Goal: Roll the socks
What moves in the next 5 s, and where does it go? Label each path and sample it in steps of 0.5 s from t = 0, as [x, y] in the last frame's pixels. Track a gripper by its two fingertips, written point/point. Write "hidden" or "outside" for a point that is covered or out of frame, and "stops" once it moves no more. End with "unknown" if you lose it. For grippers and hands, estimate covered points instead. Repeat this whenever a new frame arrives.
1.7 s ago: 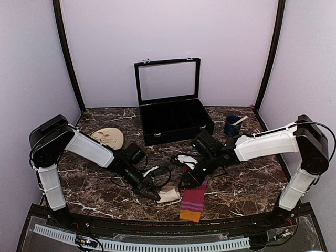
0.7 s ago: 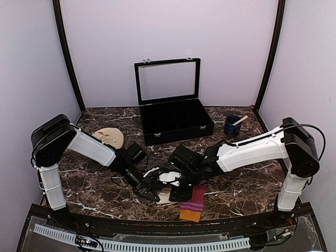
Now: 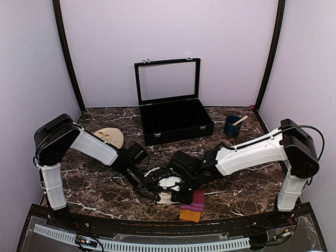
cream sock: [167, 197] [167, 197] [169, 198] [171, 199] stops
robot's left gripper: [158, 200]/[159, 200] [155, 194]/[158, 194] [155, 184]/[159, 186] [159, 193]/[164, 199] [161, 195]/[166, 205] [163, 192]/[165, 206] [165, 194]/[165, 205] [165, 202]/[165, 203] [162, 200]/[163, 201] [161, 202]/[162, 204] [165, 203]/[165, 205]
robot's right gripper: [172, 201]/[173, 200] [172, 202]/[173, 201] [174, 202]/[175, 201] [175, 203]/[176, 203] [176, 204]/[176, 204] [175, 204]/[176, 204] [175, 204]/[175, 204] [174, 205]/[175, 205] [172, 201]/[177, 199] [178, 196]/[183, 193] [187, 193]/[193, 189]

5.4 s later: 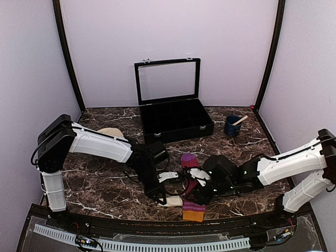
cream sock: [171, 201] [171, 201] hidden hidden [169, 202] [167, 201] [167, 199] [167, 197] [166, 173] [161, 132] [161, 113]
robot's left gripper: [164, 203]/[164, 204] [164, 203]/[164, 204] [164, 205]/[164, 205] [164, 205]/[164, 206] [164, 205]/[164, 205] [164, 205]/[164, 205] [159, 199]/[161, 201] [149, 186]/[153, 189] [141, 172]/[147, 174] [131, 160]/[137, 161] [128, 159]/[134, 160]
robot's right gripper: [185, 198]/[192, 191] [182, 205]/[187, 195] [177, 212]/[180, 199] [174, 213]/[175, 200] [174, 209]/[175, 196] [172, 204]/[172, 200] [171, 203]/[172, 201] [174, 202]/[175, 199] [171, 184]/[173, 182] [164, 130]/[166, 129] [167, 117]/[168, 116]

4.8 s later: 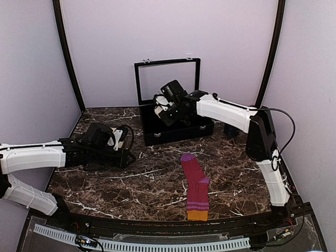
cream sock: [160, 111] [163, 118] [163, 123] [166, 125] [169, 125] [170, 125] [170, 126] [170, 127] [170, 128] stops
robot's left gripper: [128, 158]/[135, 159] [128, 159]/[134, 160] [128, 157]/[135, 158] [128, 155]/[135, 155] [129, 154]/[136, 155] [130, 150]/[136, 151] [132, 147]/[138, 148] stops
robot's right gripper: [164, 118]/[166, 117] [168, 123]/[170, 122] [169, 129]/[170, 128] [173, 130]/[174, 129] [175, 131]/[176, 130] [178, 131]/[179, 129] [176, 132]/[177, 130] [174, 132]/[179, 127] [173, 135]/[179, 129] stops

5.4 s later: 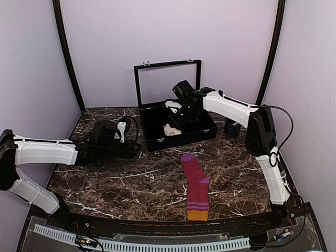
robot's left gripper: [134, 146]/[140, 146] [136, 145]/[142, 145] [136, 146]/[142, 146] [136, 146]/[142, 146] [137, 145]/[143, 145] [138, 143]/[144, 144] [150, 146]/[156, 147] [182, 152]/[188, 154] [194, 158]/[198, 159] [186, 160]/[191, 161] [186, 160]/[190, 161]
robot's right gripper: [171, 126]/[174, 124] [170, 128]/[172, 127] [172, 133]/[173, 132] [171, 129]/[172, 128] [167, 131]/[169, 130] [168, 124]/[173, 121] [183, 125]/[191, 120] [198, 172]/[205, 169] [204, 197]/[211, 193] [199, 210]/[208, 203] [198, 221]/[206, 210]

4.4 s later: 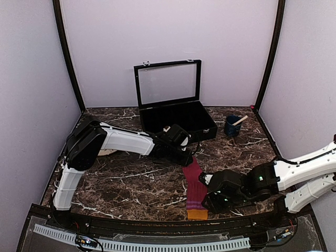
magenta sock with orange cuff: [196, 187] [196, 187] [195, 187] [190, 187] [178, 187] [171, 189] [170, 186] [171, 182] [172, 178] stops
robot's left gripper: [187, 160]/[192, 161] [186, 160]/[190, 161] [185, 159]/[190, 161] [182, 158]/[187, 159] [167, 162]/[174, 164] [160, 169]/[166, 172] [163, 178]/[168, 180] [162, 182]/[166, 184] [154, 178]/[160, 178] [151, 177]/[156, 178] [152, 180]/[158, 181]
robot's right gripper: [202, 204]/[209, 200] [198, 220]/[206, 210] [200, 221]/[205, 212] [199, 216]/[199, 216] [186, 213]/[187, 212] [175, 209]/[175, 209] [173, 198]/[174, 198] [176, 180]/[176, 179] [178, 171]/[179, 171] [175, 165]/[175, 164] [174, 163]/[175, 162]

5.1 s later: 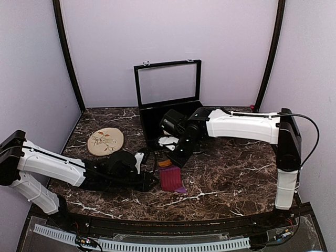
robot's left gripper: [153, 180]/[158, 181] [164, 181]/[170, 182] [165, 185]/[170, 186] [162, 184]/[168, 185] [167, 180]/[174, 181] [173, 186]/[178, 186] [172, 189]/[177, 189] [162, 198]/[167, 197] [156, 187]/[163, 187] [143, 180]/[152, 181] [139, 178]/[148, 180]
robot's right gripper: [175, 163]/[175, 162] [175, 164]/[176, 163] [174, 163]/[181, 155] [182, 161]/[191, 154] [179, 158]/[180, 158] [173, 165]/[173, 165] [172, 164]/[172, 163] [172, 159]/[172, 159] [171, 160]/[175, 158] [181, 178]/[185, 171] [181, 197]/[184, 185]

